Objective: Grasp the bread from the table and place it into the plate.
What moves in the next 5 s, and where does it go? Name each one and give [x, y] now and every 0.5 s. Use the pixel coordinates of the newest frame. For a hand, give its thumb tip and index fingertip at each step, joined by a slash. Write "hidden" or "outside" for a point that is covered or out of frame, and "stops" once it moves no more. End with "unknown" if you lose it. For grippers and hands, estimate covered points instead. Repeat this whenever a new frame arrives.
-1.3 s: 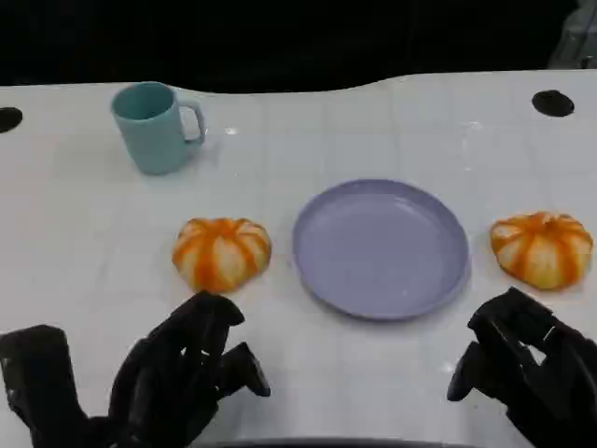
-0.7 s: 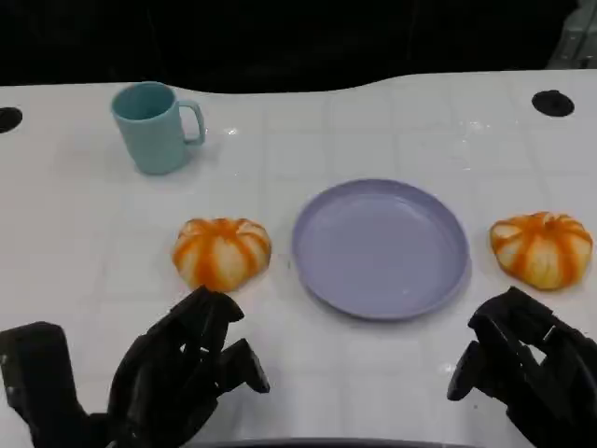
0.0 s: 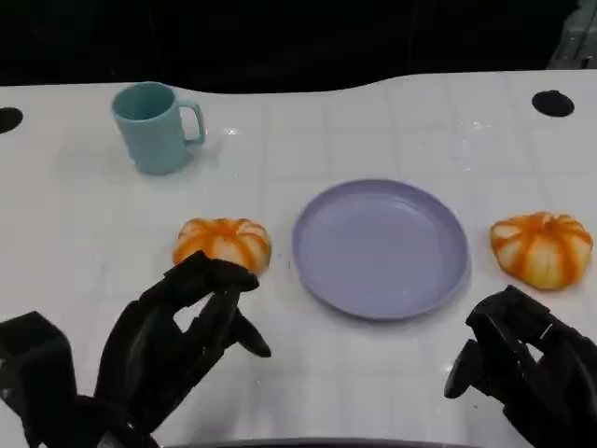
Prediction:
orange striped bread roll: [222, 254] [222, 254] [222, 254] [222, 254] [222, 254] [222, 254] [224, 252] [226, 252] [220, 243] [221, 207] [256, 177]
left robot hand: [268, 354]/[256, 284] [265, 326]/[267, 231] [234, 304]/[258, 192] [206, 296]/[252, 194] [204, 288]/[249, 204] [207, 283]/[243, 210] [210, 281]/[243, 220] [212, 279]/[243, 225] [208, 272]/[235, 223] [210, 245]/[229, 189] [236, 218]/[258, 162]

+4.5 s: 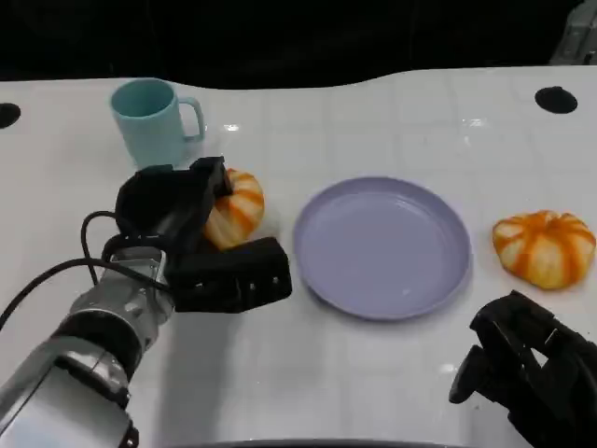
orange striped bread roll: [219, 209] [253, 178] [298, 162] [359, 188] [385, 214] [388, 242] [390, 253] [393, 261] [396, 268] stops
left robot hand: [208, 247]/[228, 191] [233, 219]/[255, 163] [277, 203]/[301, 147] [336, 224]/[363, 169] [359, 241]/[390, 182] [357, 256]/[392, 191] [353, 247]/[379, 181] [349, 230]/[361, 166] [344, 214]/[343, 151] [310, 270]/[287, 205] [282, 330]/[245, 264]
right robot hand: [454, 400]/[473, 327] [453, 400]/[472, 327] [451, 401]/[469, 327] [447, 402]/[465, 328] [444, 404]/[461, 330] [441, 408]/[458, 333] [442, 406]/[459, 332] [444, 403]/[462, 329] stops

